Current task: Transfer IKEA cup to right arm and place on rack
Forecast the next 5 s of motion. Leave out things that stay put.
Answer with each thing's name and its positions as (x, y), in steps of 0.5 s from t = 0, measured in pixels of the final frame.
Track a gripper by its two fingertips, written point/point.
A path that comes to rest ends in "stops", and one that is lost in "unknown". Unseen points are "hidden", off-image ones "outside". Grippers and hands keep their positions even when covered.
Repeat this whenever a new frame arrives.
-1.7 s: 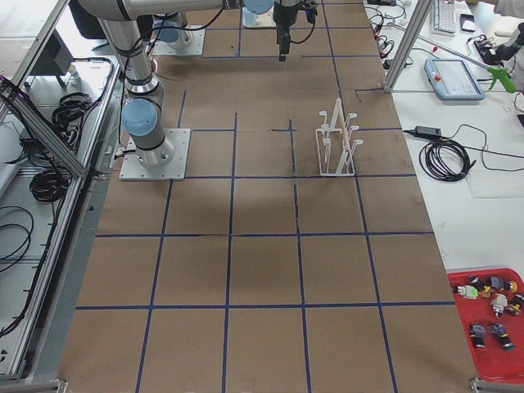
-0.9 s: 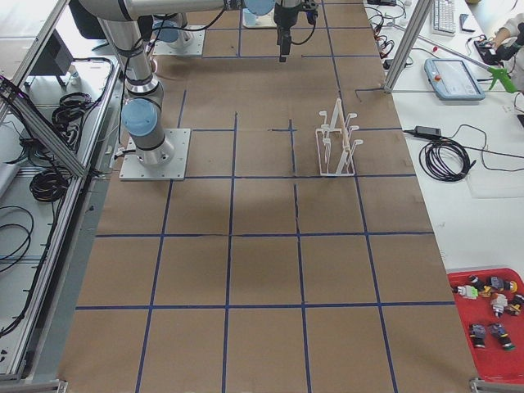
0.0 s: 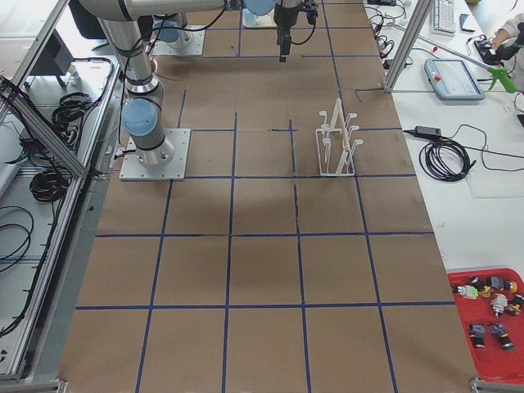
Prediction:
robot's left gripper: outside outside outside outside outside (281, 3)/(283, 11) (277, 11)/(278, 20) (275, 11)/(275, 21) (275, 11)/(276, 20) (278, 17)/(278, 18) (283, 0)/(283, 1)
robot's right gripper: (280, 46)/(282, 62) (281, 47)/(283, 62) (285, 45)/(287, 60) (290, 41)/(293, 57) (285, 43)/(288, 59) (276, 46)/(278, 62) stops

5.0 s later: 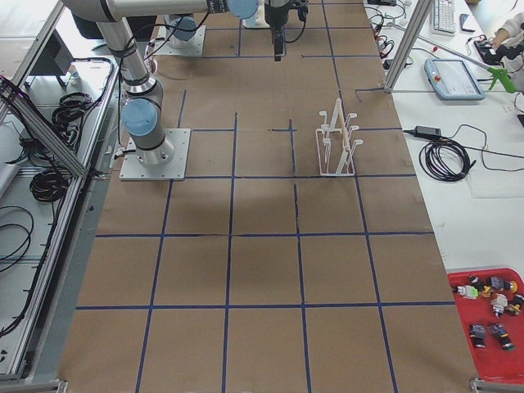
white cup: hidden hidden hidden hidden (346, 6) (339, 8) (329, 12) (314, 19) (308, 23) stops
robot's left gripper: outside outside outside outside (340, 2)/(340, 2) (335, 12)/(334, 12) (321, 13)/(321, 13) (306, 18)/(305, 19) (299, 19)/(298, 19) stops
robot's right gripper: (276, 45)/(278, 61) (276, 45)/(278, 60) (278, 44)/(281, 60) (293, 30)/(293, 49) (301, 17)/(299, 39) (303, 4)/(298, 29) (305, 3)/(296, 27) (310, 10)/(300, 32) (309, 18)/(299, 38) (310, 15)/(299, 35) (313, 10)/(302, 30)

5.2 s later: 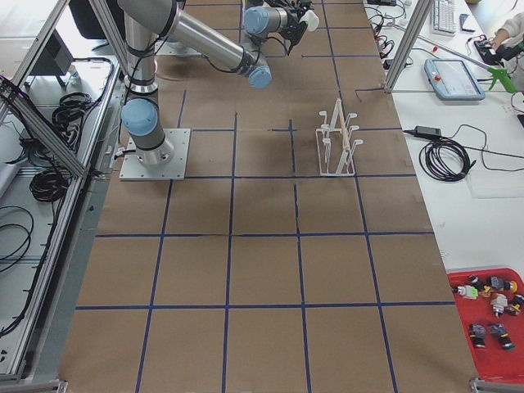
white cup: (309, 20) (310, 21) (310, 21) (310, 21) (311, 21) (311, 21) (312, 21) (321, 31) (334, 46) (346, 62) (359, 79)
robot's left gripper: (299, 18)/(298, 18) (299, 17)/(298, 18) (299, 17)/(299, 17) (299, 17)/(298, 17) (299, 17)/(299, 17) (305, 13)/(294, 12) outside outside outside outside outside
robot's right gripper: (313, 10)/(302, 31) (313, 13)/(302, 33) (315, 13)/(304, 33) (316, 13)/(306, 31) (315, 13)/(307, 28) (315, 13)/(307, 28) (316, 13)/(308, 28) (322, 21)/(320, 39) (335, 35)/(338, 52) (350, 53)/(356, 67) (363, 71)/(369, 83)

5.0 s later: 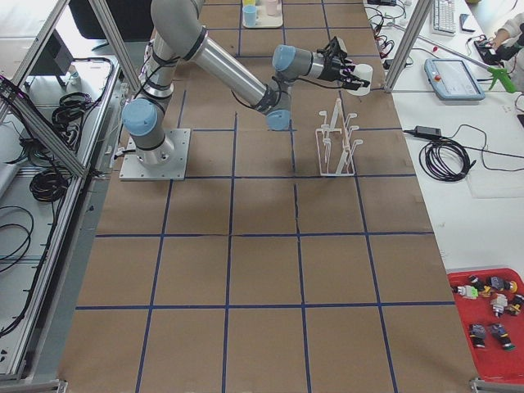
white cup: (359, 79) (361, 89) (363, 98) (360, 103) (357, 108) (354, 113) (352, 120) stops
robot's left gripper: outside outside outside outside outside outside outside outside outside/(252, 7) (251, 10)/(252, 19) (249, 14)/(250, 22)
robot's right gripper: (364, 72)/(369, 84) (370, 84)/(375, 96) (368, 91)/(373, 103) (364, 95)/(368, 107) (361, 100)/(365, 113) (359, 99)/(363, 116) (359, 97)/(362, 115) (357, 88)/(361, 106) (345, 59)/(350, 76) (326, 28)/(332, 47) (309, 8)/(315, 30)

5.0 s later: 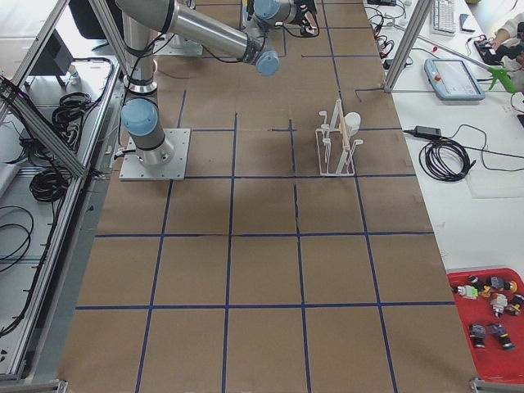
light blue cup: (250, 15) (250, 15) (250, 11) hidden hidden hidden hidden hidden (325, 0) (321, 2) (315, 5)
robot's left gripper: (249, 14)/(250, 22) (249, 16)/(250, 21) (250, 15)/(250, 15) outside outside outside outside outside outside outside outside
robot's right gripper: (309, 8)/(315, 30) (302, 4)/(305, 27) (302, 2)/(304, 26) (303, 0)/(304, 24) (306, 2)/(303, 26) (306, 3)/(302, 27) (308, 3)/(303, 26) (308, 3)/(301, 26) (308, 4)/(300, 26) (315, 7)/(308, 29) (323, 6)/(315, 28)

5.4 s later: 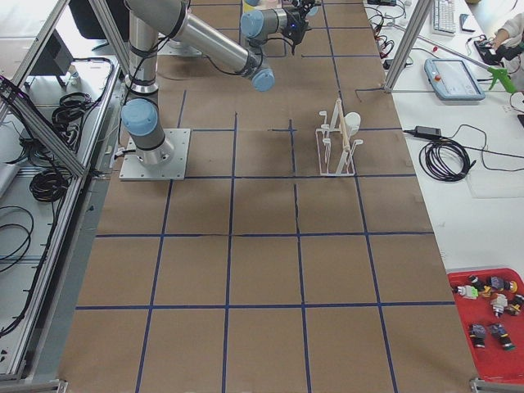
light blue cup: (310, 8) (310, 10) (310, 11) (309, 12) (309, 12) (309, 12) (309, 12) (309, 12) (310, 12) (315, 15) (320, 17)
robot's left gripper: (299, 5)/(299, 5) (299, 10)/(299, 10) (299, 10)/(298, 10) (299, 10)/(298, 10) (299, 10)/(298, 10) (299, 10)/(298, 10) (300, 9)/(298, 9) (305, 8)/(294, 6) outside outside outside
robot's right gripper: (320, 6)/(311, 28) (320, 8)/(311, 30) (319, 6)/(311, 27) (317, 5)/(309, 26) (318, 2)/(310, 23) (318, 4)/(311, 23) (318, 6)/(312, 20) (318, 5)/(312, 20) (318, 5)/(312, 20) (321, 7)/(316, 22) (328, 11)/(324, 27)

